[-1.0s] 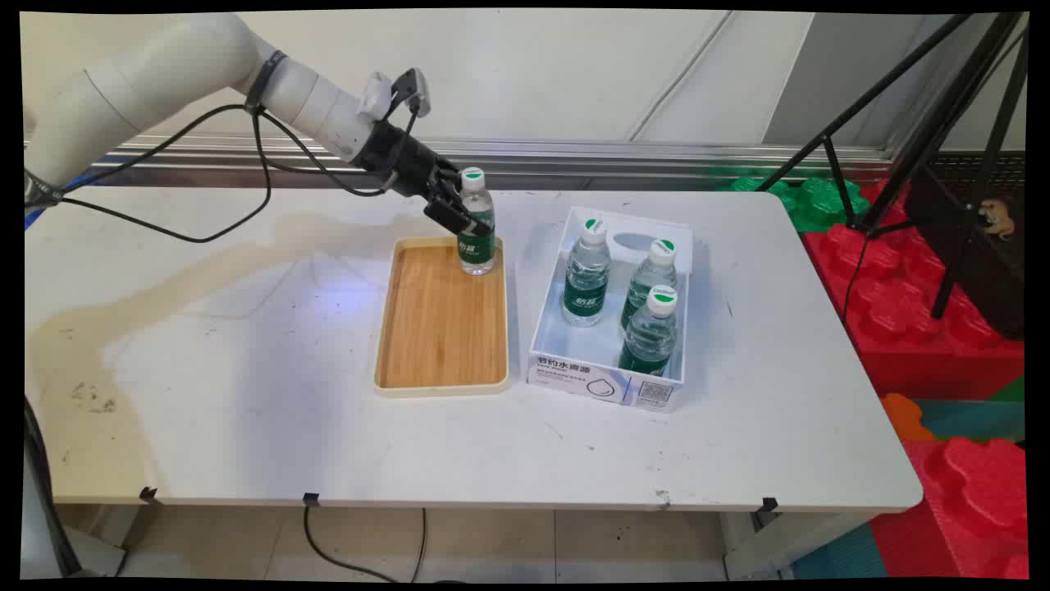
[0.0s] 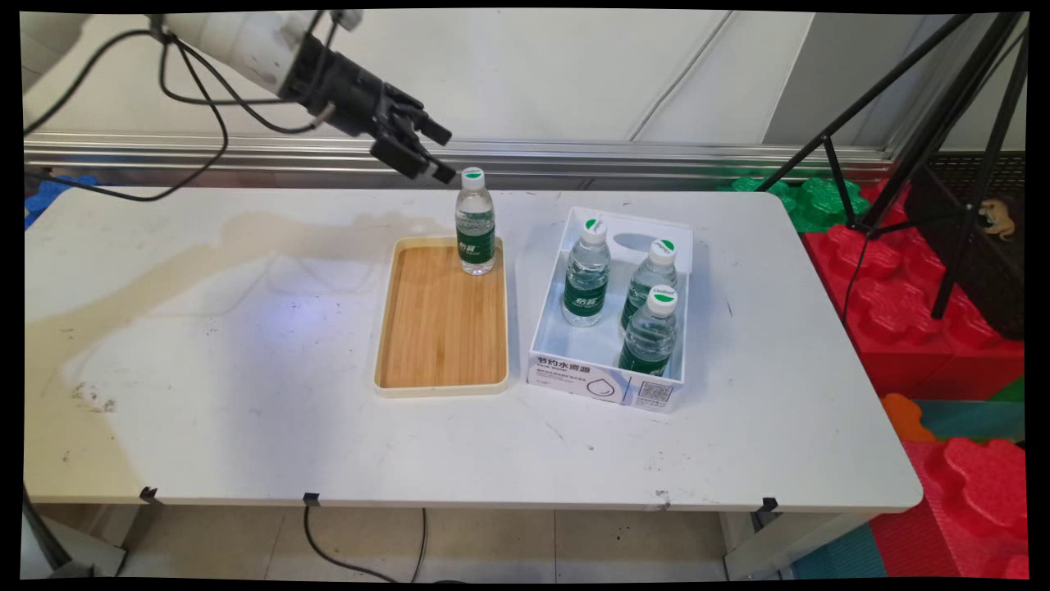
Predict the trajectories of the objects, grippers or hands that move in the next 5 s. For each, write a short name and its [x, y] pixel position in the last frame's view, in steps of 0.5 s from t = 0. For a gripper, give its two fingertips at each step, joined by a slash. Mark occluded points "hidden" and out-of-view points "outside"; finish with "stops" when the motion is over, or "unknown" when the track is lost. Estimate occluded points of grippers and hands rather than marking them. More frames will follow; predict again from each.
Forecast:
water bottle with green label: [586, 276] [586, 276] [586, 276] [586, 276] [586, 276] [586, 276] [586, 276] [588, 275] [592, 273] [592, 268] [581, 240]
black two-finger gripper: [454, 177]/[450, 138] [426, 144]/[426, 104] [416, 130]/[419, 89] [461, 154]/[466, 107] [512, 208]/[517, 157] [548, 253]/[552, 201] [579, 281]/[580, 230] [597, 291]/[598, 247] [607, 289]/[607, 254] [609, 281]/[607, 248] [597, 254]/[596, 222]

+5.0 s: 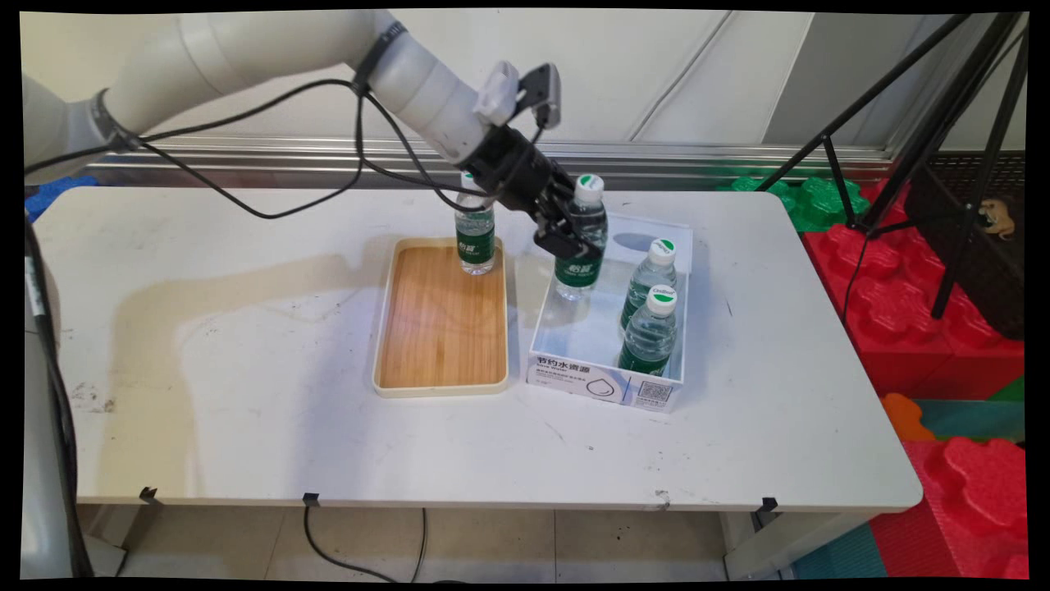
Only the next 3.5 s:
water bottle with green label: [581, 240] [547, 203] [482, 169] [413, 166] [393, 177] [395, 195] [408, 214] [415, 225]
black two-finger gripper: [597, 254]/[596, 222] [563, 218]/[563, 183] [499, 182]/[499, 148] [428, 178]/[430, 145] [406, 188]/[409, 158] [408, 205]/[410, 175] [422, 224]/[422, 196] [428, 235]/[428, 207]

